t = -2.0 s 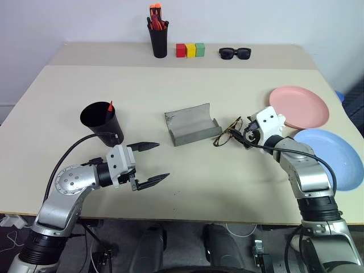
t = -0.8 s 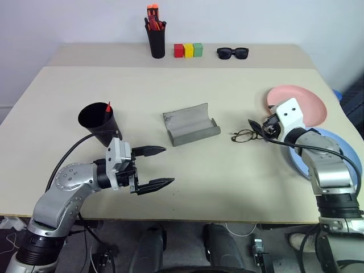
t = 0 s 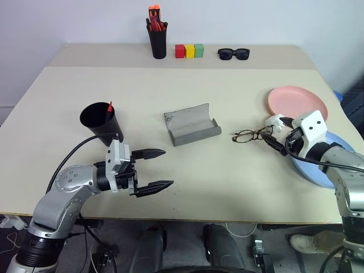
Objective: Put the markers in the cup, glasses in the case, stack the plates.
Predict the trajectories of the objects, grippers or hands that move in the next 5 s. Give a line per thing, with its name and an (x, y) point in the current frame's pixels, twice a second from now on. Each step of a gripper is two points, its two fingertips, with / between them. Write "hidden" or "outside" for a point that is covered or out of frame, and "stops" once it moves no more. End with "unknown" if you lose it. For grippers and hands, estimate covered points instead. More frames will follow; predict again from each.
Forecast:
tortoiseshell eyeglasses: (253, 134) (252, 134) (251, 134) (250, 134) (247, 128) (245, 127) (243, 126) (243, 124) stops
right gripper: (260, 133)/(279, 118) (261, 132)/(279, 117) (262, 129)/(281, 115) (264, 126)/(283, 114) (253, 126)/(271, 111) (246, 130)/(262, 113) (240, 130)/(255, 112) (243, 123)/(252, 113) (244, 119)/(248, 117) (238, 125)/(249, 113) (233, 128)/(249, 108)

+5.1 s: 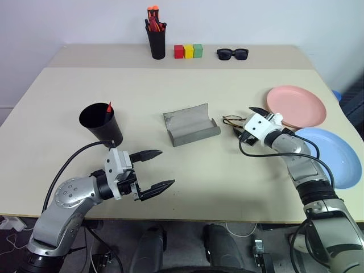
tortoiseshell eyeglasses: (242, 122) (242, 122) (242, 120) (240, 119) (230, 121) (223, 152) (220, 162) (220, 165) stops
left gripper: (163, 152)/(175, 180) (163, 152)/(175, 180) (162, 151)/(175, 179) (162, 150)/(175, 178) (163, 148)/(176, 175) (163, 146)/(176, 174) (163, 147)/(176, 174) (169, 146)/(180, 174) (177, 145)/(186, 173) (183, 144)/(190, 172) (179, 145)/(187, 173)
right gripper: (233, 127)/(249, 107) (235, 125)/(252, 106) (240, 119)/(248, 111) (241, 116)/(243, 114) (233, 118)/(235, 115) (226, 146)/(228, 144) (223, 158)/(223, 155) (225, 166)/(226, 156) (228, 173)/(234, 161) (226, 183)/(233, 171) (221, 174)/(226, 167)

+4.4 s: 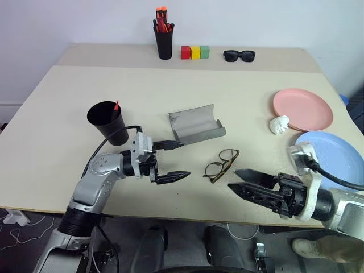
tortoiseshell eyeglasses: (222, 165) (222, 166) (221, 166) (219, 166) (217, 166) (215, 166) (214, 159) (210, 125) (196, 113) (189, 117) (191, 121)
gray glasses case: (196, 125) (196, 125) (196, 125) (195, 125) (194, 125) (193, 125) (193, 125) (193, 125) (191, 125) stops
blue plate: (331, 162) (331, 162) (331, 162) (330, 161) (329, 160) (328, 159) (328, 159) (328, 159) (326, 157) (326, 156) (323, 155)
pink plate: (303, 109) (303, 109) (303, 109) (302, 109) (301, 108) (300, 107) (300, 107) (300, 107) (297, 105) (296, 105) (293, 103)
crumpled white tissue: (279, 125) (279, 125) (279, 125) (278, 124) (277, 123) (276, 122) (276, 122) (276, 122) hidden hidden (270, 120)
left gripper: (184, 144)/(191, 172) (180, 145)/(188, 173) (176, 146)/(184, 173) (172, 149)/(180, 178) (168, 153)/(174, 184) (163, 157)/(168, 190) (163, 155)/(169, 187) (164, 154)/(171, 186) (164, 156)/(173, 188) stops
right gripper: (227, 184)/(234, 171) (222, 175)/(227, 168) (217, 167)/(220, 165) (217, 166)/(219, 165) (215, 164)/(217, 163) (213, 162)/(215, 161) (217, 159)/(219, 158) (215, 129)/(216, 126) (199, 116)/(200, 114) (193, 119)/(194, 116) (196, 123)/(197, 121)

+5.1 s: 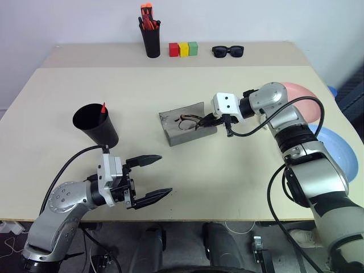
gray glasses case: (188, 125) (190, 125) (191, 125) (193, 125) (193, 125) (194, 126) (197, 129) (196, 127) (195, 125) stops
pink plate: (292, 103) (295, 104) (297, 106) stops
left gripper: (163, 156)/(173, 189) (160, 134)/(166, 155) (157, 111)/(160, 121) (152, 85)/(153, 88) (168, 95)/(169, 97) (181, 110)/(182, 113) (190, 127)/(192, 130) (205, 108)/(208, 112) (207, 97)/(212, 104) (198, 93)/(201, 98) (185, 99)/(186, 102)
right gripper: (197, 125)/(198, 122) (210, 134)/(218, 127) (222, 144)/(237, 132) (235, 155)/(255, 139) (237, 153)/(258, 138) (240, 153)/(262, 137) (244, 150)/(268, 135) (260, 143)/(287, 131) (269, 142)/(298, 133) (255, 147)/(279, 132) (242, 150)/(261, 128)

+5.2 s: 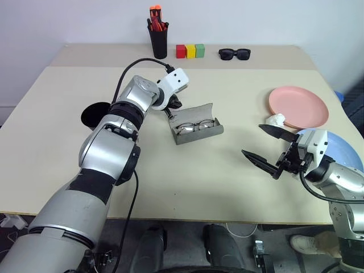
blue plate: (327, 159) (327, 159) (327, 159) (327, 159) (327, 159) (327, 159) (327, 159) (332, 156) (321, 112) (301, 102) (292, 101)
pink plate: (299, 108) (299, 108) (299, 108) (299, 108) (299, 108) (299, 108) (299, 108) (297, 106) (297, 105) (293, 104) (291, 104)
left gripper: (180, 104)/(182, 106) (185, 114)/(187, 117) (192, 130)/(193, 132) (203, 111)/(205, 118) (215, 124)/(217, 144) (197, 141)/(193, 173) (192, 147)/(188, 180) (193, 144)/(191, 177) (196, 138)/(197, 171) (194, 136)/(198, 169) (192, 136)/(197, 167)
right gripper: (241, 150)/(258, 125) (241, 151)/(259, 126) (245, 150)/(263, 127) (248, 147)/(267, 125) (271, 151)/(296, 136) (282, 165)/(309, 155) (279, 164)/(298, 156) (296, 157)/(300, 155) (287, 119)/(292, 116) (278, 108)/(293, 97) (263, 122)/(285, 110)

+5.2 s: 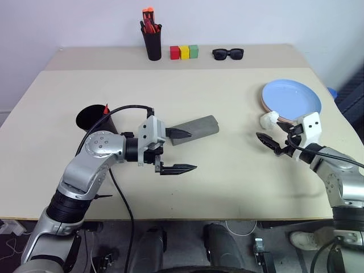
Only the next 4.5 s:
blue plate: (292, 101) (292, 101) (292, 101) (292, 101) (292, 101) (292, 101) (292, 101) (292, 101) (299, 98) (304, 96)
pink plate: (291, 104) (292, 103) (292, 102) (291, 102) (291, 102) (291, 102) (291, 102) (291, 102) (298, 99) (304, 98)
crumpled white tissue: (270, 120) (269, 116) (266, 114) (265, 114) (264, 114) (264, 114) (264, 114) (265, 109) (276, 102) (282, 101)
left gripper: (192, 135)/(197, 167) (187, 135)/(194, 165) (185, 134)/(192, 165) (185, 133)/(193, 164) (186, 132)/(193, 163) (186, 132)/(194, 162) (186, 133)/(195, 163) (186, 133)/(195, 162) (186, 131)/(196, 160) (186, 130)/(197, 159)
right gripper: (256, 133)/(276, 122) (252, 129)/(274, 119) (253, 124)/(271, 117) (260, 119)/(268, 116) (265, 110)/(269, 109) (262, 110)/(273, 106) (256, 117)/(275, 109) (262, 114)/(271, 110) (275, 107)/(280, 105) (280, 102)/(293, 98)

